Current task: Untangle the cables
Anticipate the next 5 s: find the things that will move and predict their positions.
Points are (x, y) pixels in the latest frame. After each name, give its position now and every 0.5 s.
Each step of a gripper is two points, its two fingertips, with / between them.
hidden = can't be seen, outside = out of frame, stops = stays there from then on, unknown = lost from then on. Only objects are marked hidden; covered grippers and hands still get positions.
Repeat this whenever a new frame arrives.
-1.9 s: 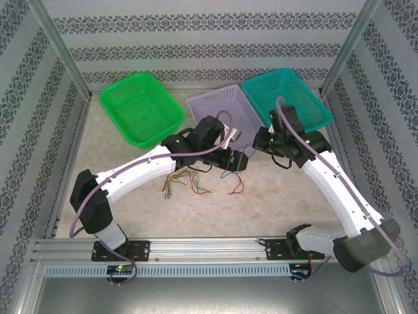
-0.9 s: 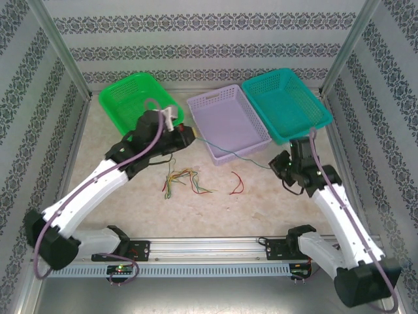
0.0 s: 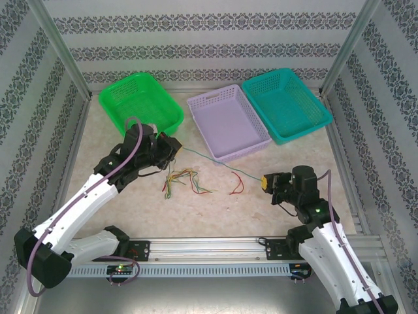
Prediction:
green cable: (221, 164) (225, 150) (217, 132) (221, 147) (216, 150) (185, 129) (162, 121) (145, 117) (139, 118) (136, 118) (136, 118)
robot's left gripper: (180, 144)/(180, 144) (168, 145)/(172, 134) (168, 131)/(173, 113) (193, 148)/(201, 134) (194, 144)/(194, 143) (169, 127)/(169, 127) (146, 100)/(147, 100) (134, 113)/(136, 111) (125, 110)/(138, 102) (177, 154)/(184, 150) (190, 164)/(194, 162)
robot's right gripper: (263, 179)/(263, 180) (266, 172)/(266, 173) (260, 151)/(260, 152) (243, 148)/(243, 149) (236, 149)/(236, 150) (234, 123)/(241, 137) (231, 132)/(241, 142) (225, 128)/(236, 137) (237, 144)/(249, 150) (242, 181)/(251, 182) (240, 190)/(247, 192)

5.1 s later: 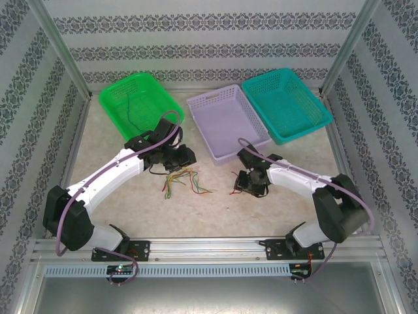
red cable: (238, 184) (236, 184) (235, 183) (234, 182) (234, 159) (232, 147) (236, 139) (241, 128) (251, 116) (263, 106) (275, 95)
robot's left gripper: (190, 164)/(194, 162) (191, 165)/(195, 163) (192, 164)/(196, 162) (193, 163)/(196, 161) (205, 140)/(214, 134) (214, 140)/(223, 131) (217, 137)/(217, 137) (211, 148)/(211, 148) (220, 148)/(220, 148) (212, 147)/(222, 133) (194, 136)/(206, 124)
robot's right gripper: (239, 189)/(248, 192) (238, 192)/(242, 199) (233, 186)/(234, 193) (234, 193)/(234, 194) (243, 167)/(243, 168) (238, 156)/(238, 156) (238, 147)/(239, 148) (254, 120)/(254, 121) (257, 110)/(257, 110) (277, 93)/(277, 94) (288, 100)/(288, 101)

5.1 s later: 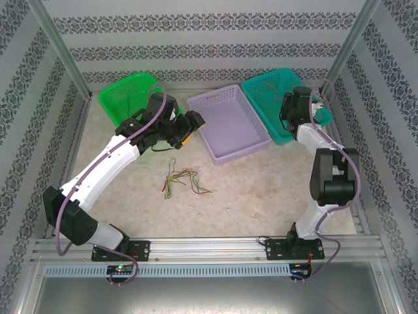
red cable: (276, 94) (275, 105) (275, 109) stops
red cable: (185, 181) (185, 181) (185, 181) (185, 181) (185, 181) (183, 180) (178, 178) (176, 177) (180, 175) stops
green and yellow cable bundle: (184, 181) (184, 181) (184, 181) (184, 181) (185, 180) (189, 177) (188, 178) (191, 183) (197, 188) (200, 187) (201, 187)
robot's left gripper: (190, 137)/(203, 124) (170, 155)/(180, 143) (157, 180)/(168, 167) (158, 194)/(170, 185) (164, 194)/(164, 194) (159, 186)/(159, 186) (159, 179)/(159, 178) (146, 185)/(157, 178) (149, 179)/(161, 169) (155, 197)/(166, 185) (162, 191)/(170, 181)
robot's right gripper: (289, 96)/(288, 101) (298, 91)/(294, 107) (198, 159)/(211, 160) (190, 187)/(199, 185) (197, 182)/(198, 182) (226, 158)/(227, 158) (230, 159)/(231, 159) (231, 176)/(232, 176) (233, 180)/(234, 180) (240, 177)/(240, 177) (243, 176)/(243, 176)

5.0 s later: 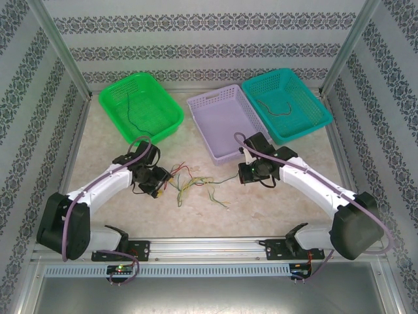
red cable: (180, 175) (170, 171) (161, 148) (172, 146) (181, 145) (183, 142) (183, 146) (184, 156) (181, 157) stops
yellow cable: (180, 182) (169, 177) (149, 152) (161, 154) (172, 156) (177, 155) (179, 158) (179, 169) (177, 169) (175, 169) (167, 155)
green and yellow cable bundle: (201, 187) (206, 181) (215, 178) (219, 180) (221, 183) stops
robot's left gripper: (162, 191)/(170, 181) (159, 186)/(159, 186) (142, 168)/(142, 168) (157, 169)/(158, 169) (172, 168)/(172, 168) (176, 166)/(176, 166) (167, 172)/(176, 166) (162, 172)/(172, 163) (155, 180)/(161, 163) (164, 174)/(165, 156) (169, 162)/(169, 160)
robot's right gripper: (243, 176)/(243, 176) (248, 175)/(248, 174) (260, 172)/(260, 172) (259, 169)/(270, 170) (226, 146)/(238, 156) (196, 129)/(202, 140) (198, 133)/(199, 133) (198, 139)/(198, 140) (193, 135)/(193, 136) (186, 135)/(186, 135) (185, 133)/(185, 133)

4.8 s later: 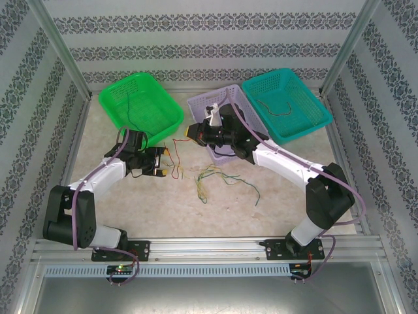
red cable: (176, 157) (186, 156) (185, 162) (166, 175) (149, 177) (144, 175) (144, 173) stops
yellow cable: (174, 167) (153, 130) (143, 105) (153, 111) (170, 120) (179, 123) (183, 125) (187, 126) (194, 128) (203, 141) (211, 147)
robot's left gripper: (167, 169)/(169, 155) (157, 146)/(157, 146) (121, 88)/(121, 88) (142, 97)/(142, 97) (162, 107)/(162, 107) (182, 108)/(182, 108) (185, 111)/(185, 111) (188, 113)/(188, 113) (190, 117)/(190, 117) (204, 146)/(204, 146) (212, 157)/(212, 157)
robot's right gripper: (185, 134)/(185, 134) (190, 135)/(191, 135) (210, 149)/(211, 149) (181, 149)/(182, 149) (192, 140)/(198, 144) (195, 134)/(199, 134) (192, 138)/(197, 138) (191, 138)/(195, 137) (207, 137)/(207, 137) (228, 121)/(228, 121) (242, 118)/(247, 108)

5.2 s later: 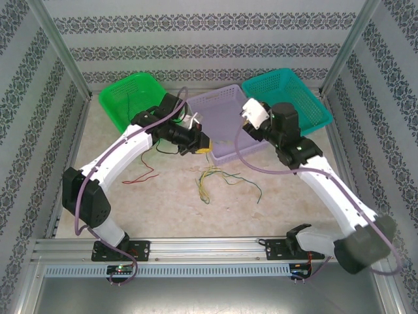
red cable: (143, 171) (143, 171) (143, 171) (143, 171) (143, 171) (143, 171) (144, 170) (145, 169) (146, 167) (162, 162) (179, 157)
yellow cable: (213, 147) (219, 135) (222, 139) (238, 118) (231, 127) (225, 137) stops
robot's left gripper: (211, 149)/(211, 149) (217, 133)/(217, 133) (222, 136)/(222, 136) (224, 148)/(233, 146) (170, 137)/(183, 129) (160, 156)/(174, 148) (133, 182)/(143, 168) (133, 193)/(134, 178) (138, 179)/(138, 175) (140, 184)/(140, 184) (163, 161)/(163, 161)
robot's right gripper: (246, 119)/(256, 108) (235, 116)/(239, 132) (230, 121)/(230, 122) (234, 91)/(234, 92) (234, 83)/(234, 84) (214, 115)/(223, 116) (224, 108)/(235, 110) (210, 152)/(220, 151) (210, 151)/(219, 150) (209, 152)/(219, 152) (185, 148)/(196, 151)

